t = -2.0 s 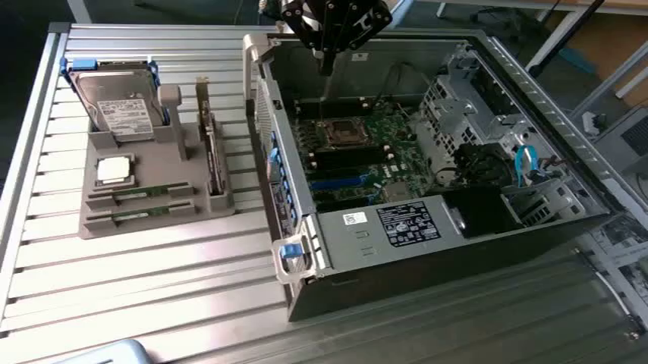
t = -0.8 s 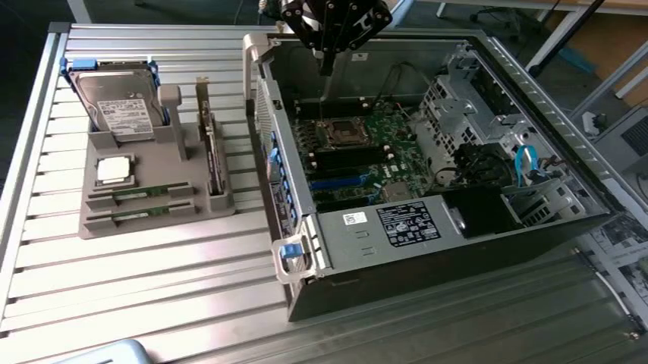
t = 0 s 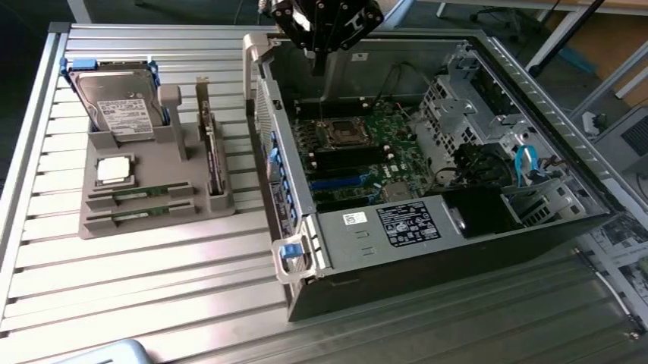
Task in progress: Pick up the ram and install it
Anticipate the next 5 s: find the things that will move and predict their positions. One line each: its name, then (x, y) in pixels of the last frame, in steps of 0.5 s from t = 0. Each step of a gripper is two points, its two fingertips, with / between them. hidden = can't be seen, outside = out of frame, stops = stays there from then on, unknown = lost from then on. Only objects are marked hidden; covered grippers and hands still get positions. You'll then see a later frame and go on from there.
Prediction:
robot gripper: (315, 75)/(320, 75) (305, 75)/(310, 75) (295, 76)/(300, 76) (285, 76)/(290, 76) (273, 76)/(278, 76) (260, 77)/(265, 77) (246, 78)/(251, 78) (234, 78)/(240, 78) (219, 78)/(224, 78) (201, 79)/(207, 79) (184, 80)/(189, 80)

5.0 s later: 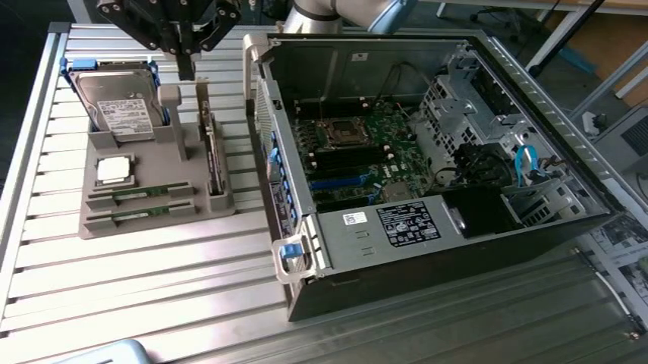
robot gripper: (184, 80)/(189, 80) (169, 81)/(174, 81) (152, 81)/(157, 81) (134, 82)/(139, 82) (126, 82)/(131, 82) (118, 82)/(123, 82) (116, 82)/(121, 82) (116, 84)/(121, 84) (116, 88)/(121, 88) (115, 93)/(120, 93) (115, 98)/(120, 98)

